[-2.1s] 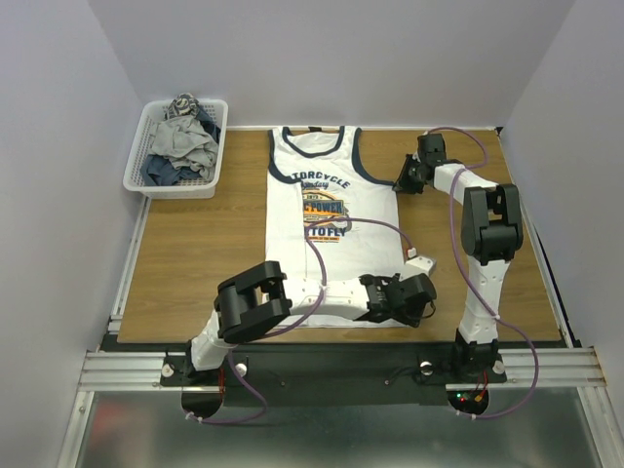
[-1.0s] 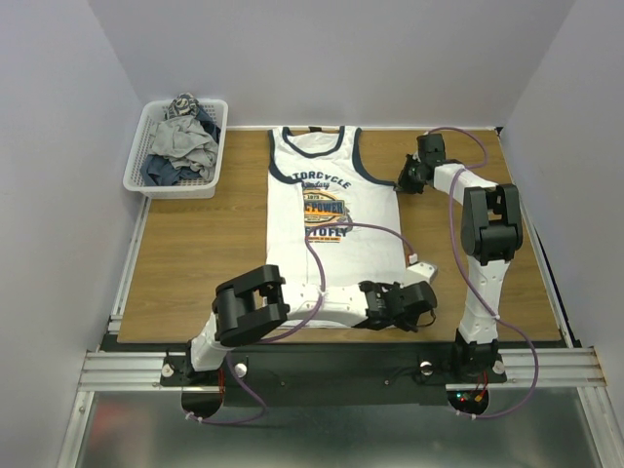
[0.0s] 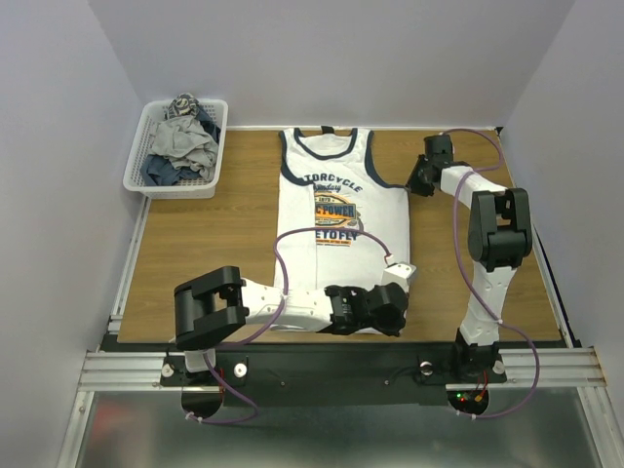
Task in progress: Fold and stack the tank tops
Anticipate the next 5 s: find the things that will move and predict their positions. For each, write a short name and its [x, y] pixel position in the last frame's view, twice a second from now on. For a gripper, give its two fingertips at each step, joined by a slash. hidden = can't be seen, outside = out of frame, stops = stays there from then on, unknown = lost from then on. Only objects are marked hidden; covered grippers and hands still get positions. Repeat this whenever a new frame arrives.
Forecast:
white tank top with navy trim: [341, 232] [340, 232] [339, 232] [339, 232] [340, 232] [345, 234] [348, 233] [341, 231] [334, 230] [330, 230] [328, 230]
robot's left gripper: [404, 325]/[404, 325] [404, 325]/[404, 325] [404, 326]/[404, 326] [404, 327]/[404, 327] [404, 327]/[404, 327] [407, 329]/[407, 329] [406, 327]/[406, 327] [375, 316]/[375, 316] [350, 316]/[350, 316] [337, 320]/[337, 320] [330, 322]/[330, 322]
robot's right gripper: [408, 187]/[414, 190] [404, 188]/[411, 192] [405, 188]/[413, 192] [403, 186]/[411, 190] [403, 193]/[407, 195] [411, 192]/[412, 192] [420, 186]/[421, 186] [398, 170]/[399, 170] [367, 172]/[368, 173] [349, 173]/[349, 173] [344, 176]/[345, 176]

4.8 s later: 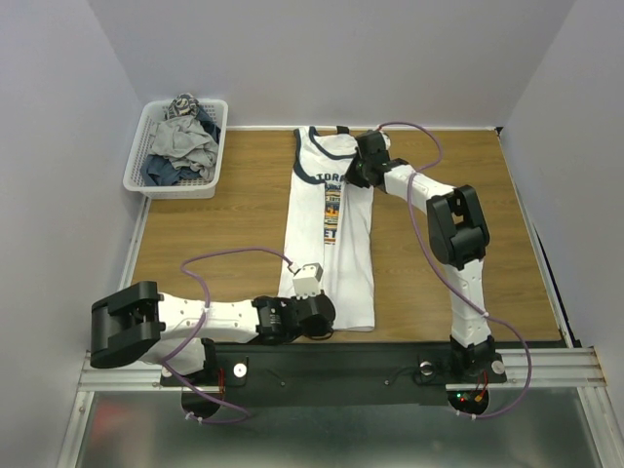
robot's left gripper: [332, 322]/[332, 322] [329, 323]/[329, 323] [326, 322]/[326, 322] [324, 323]/[324, 323] [312, 314]/[322, 313] [295, 283]/[300, 281] [281, 295]/[286, 293] [294, 300]/[299, 298] [293, 301]/[304, 297] [294, 307]/[304, 304] [278, 313]/[296, 306]
robot's right gripper: [346, 177]/[347, 177] [341, 177]/[342, 177] [337, 177]/[338, 177] [331, 174]/[337, 177] [324, 168]/[340, 175] [330, 257]/[343, 258] [351, 301]/[360, 302] [367, 280]/[377, 284] [375, 290]/[389, 295] [363, 320]/[372, 321] [376, 327]/[395, 331]

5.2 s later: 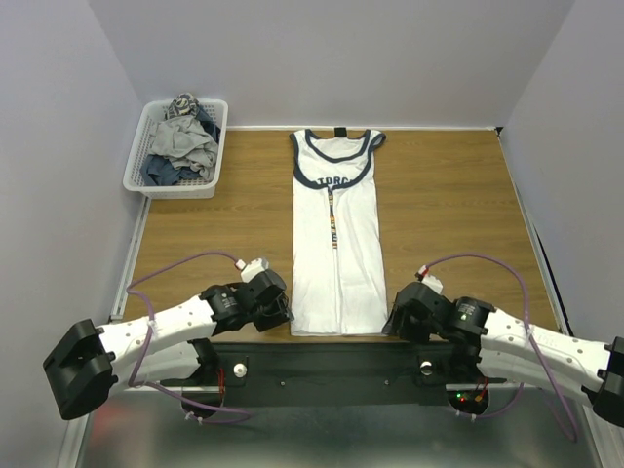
robot's left gripper: [280, 322]/[293, 316] [284, 327]/[296, 321] [285, 327]/[297, 322] [287, 328]/[298, 323] [287, 328]/[298, 324] [287, 328]/[298, 324] [287, 328]/[298, 324] [293, 330]/[301, 327] [299, 332]/[299, 332] [308, 348]/[308, 348] [313, 312]/[313, 312]
robot's right gripper: [383, 331]/[400, 336] [392, 328]/[408, 335] [391, 327]/[406, 333] [386, 324]/[400, 329] [387, 325]/[401, 330] [384, 320]/[398, 325] [382, 325]/[394, 330] [382, 326]/[390, 329] [384, 324]/[384, 324] [379, 327]/[379, 327] [368, 298]/[368, 298]

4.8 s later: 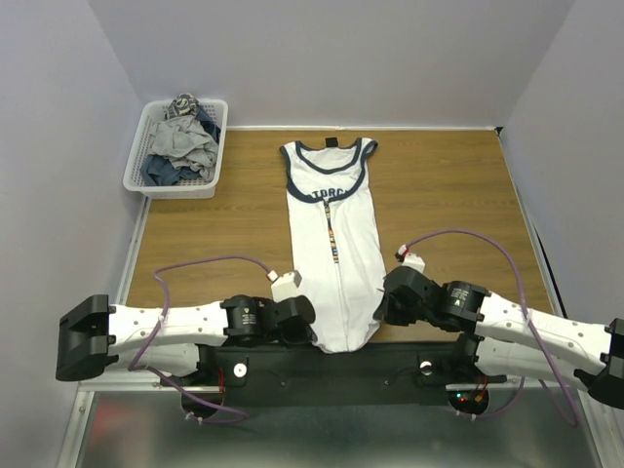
white tank top with navy trim: [336, 244] [334, 228] [333, 215] [333, 209] [333, 205] [333, 201] [334, 199] [335, 197] [335, 196] [336, 196] [338, 201]
robot's left gripper: [315, 337]/[315, 337] [309, 288]/[309, 288] [303, 246]/[303, 246] [303, 218]/[303, 218] [296, 209]/[296, 209] [301, 199]/[301, 199] [304, 190]/[306, 189] [293, 187]/[306, 182] [310, 196]/[311, 195] [303, 187]/[307, 185] [296, 202]/[305, 198]
robot's right gripper: [375, 315]/[375, 315] [368, 276]/[368, 276] [361, 230]/[361, 230] [364, 209]/[364, 209] [365, 198]/[365, 198] [367, 196]/[367, 196] [373, 191]/[373, 191] [362, 178]/[379, 184] [353, 197]/[364, 199] [354, 208]/[364, 211] [352, 212]/[364, 214]

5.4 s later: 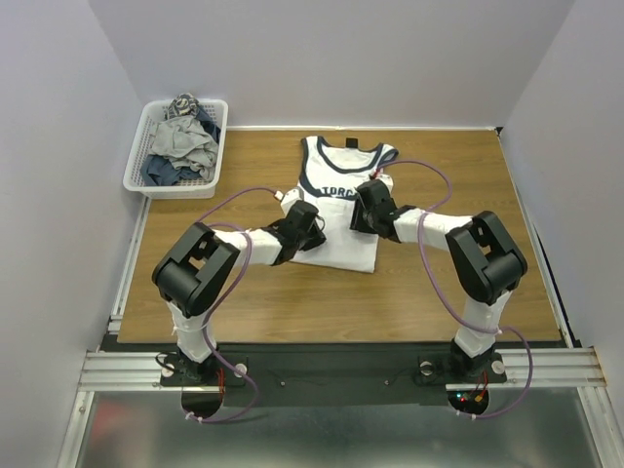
white tank top with navy trim: [339, 206] [338, 231] [333, 256] [329, 271] stops
robot's left gripper: [320, 238]/[325, 236] [315, 295]/[320, 293] [320, 222]/[328, 219] [371, 207]/[374, 207] [386, 202]/[389, 202] [385, 205]/[388, 205] [383, 202]/[386, 202] [371, 193]/[376, 193] [370, 193]/[373, 192] [370, 185]/[371, 185] [376, 196]/[376, 195]
robot's right gripper: [351, 226]/[362, 228] [343, 284]/[355, 284] [380, 217]/[397, 226] [403, 206]/[412, 212] [404, 208]/[408, 212] [394, 201]/[397, 203] [387, 193]/[388, 194] [385, 189]/[387, 190] [382, 189]/[383, 190] [377, 199]/[377, 200] [373, 199]/[373, 200]

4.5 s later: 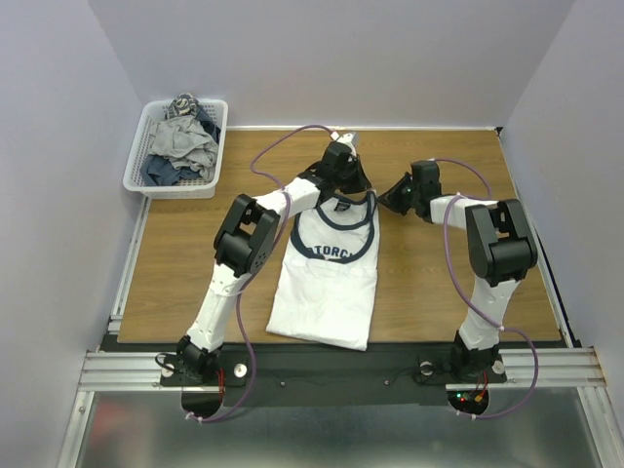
robot's left gripper: [371, 186]/[371, 185] [376, 195]/[376, 195] [364, 181]/[371, 180] [320, 159]/[328, 157] [277, 181]/[278, 180] [292, 187]/[293, 187] [302, 186]/[303, 185] [307, 183]/[308, 182] [312, 183]/[313, 182] [287, 170]/[288, 169] [260, 166]/[260, 165]
robot's right gripper: [376, 199]/[377, 200] [373, 199]/[373, 200] [375, 202]/[376, 202] [394, 204]/[395, 205] [366, 180]/[370, 182] [313, 195]/[317, 195] [311, 192]/[315, 194] [308, 187]/[318, 190] [313, 188]/[320, 191] [310, 179]/[318, 181] [296, 188]/[303, 188]

